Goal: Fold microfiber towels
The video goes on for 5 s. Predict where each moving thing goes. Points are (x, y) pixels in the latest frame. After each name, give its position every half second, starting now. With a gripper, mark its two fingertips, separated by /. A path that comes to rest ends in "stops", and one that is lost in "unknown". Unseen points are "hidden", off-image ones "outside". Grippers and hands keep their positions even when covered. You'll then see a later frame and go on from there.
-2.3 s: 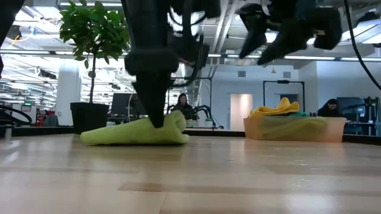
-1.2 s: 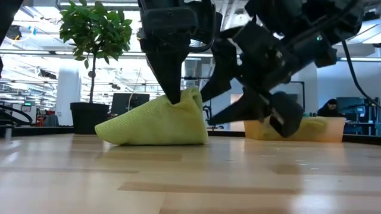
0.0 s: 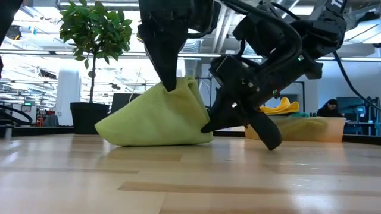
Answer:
light green microfiber towel: (163, 118) (188, 114) (242, 102) (255, 93) (268, 83) (276, 90) (272, 97) (269, 100) (267, 105) (266, 108) (266, 108)
robot's left gripper: (171, 92)/(171, 92) (183, 93)/(183, 93) (231, 79)/(231, 79) (248, 67)/(248, 67) (249, 60)/(249, 60) (254, 77)/(254, 77) (248, 89)/(248, 89) (243, 94)/(244, 95) (240, 94)/(248, 95) (238, 82)/(243, 84) (221, 55)/(221, 55)
robot's right gripper: (203, 132)/(200, 127) (221, 111)/(220, 110) (264, 87)/(263, 87) (286, 68)/(286, 68) (288, 72)/(288, 72) (292, 74)/(292, 74) (285, 83)/(285, 82) (282, 96)/(283, 94) (284, 98)/(286, 91) (279, 70)/(283, 62) (287, 28)/(287, 28)

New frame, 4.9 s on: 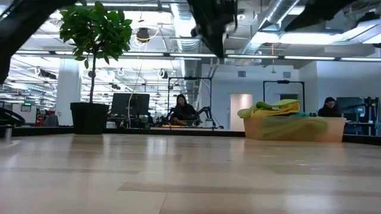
robot's left gripper: (222, 61)/(223, 61) (202, 45)/(202, 45) (164, 39)/(164, 39) (119, 53)/(119, 53) (102, 49)/(102, 49) stops
robot's right gripper: (284, 32)/(284, 32) (311, 17)/(311, 17) (312, 16)/(312, 17) (298, 37)/(297, 38) (288, 51)/(288, 52) (288, 62)/(288, 63) (285, 86)/(284, 87) stops

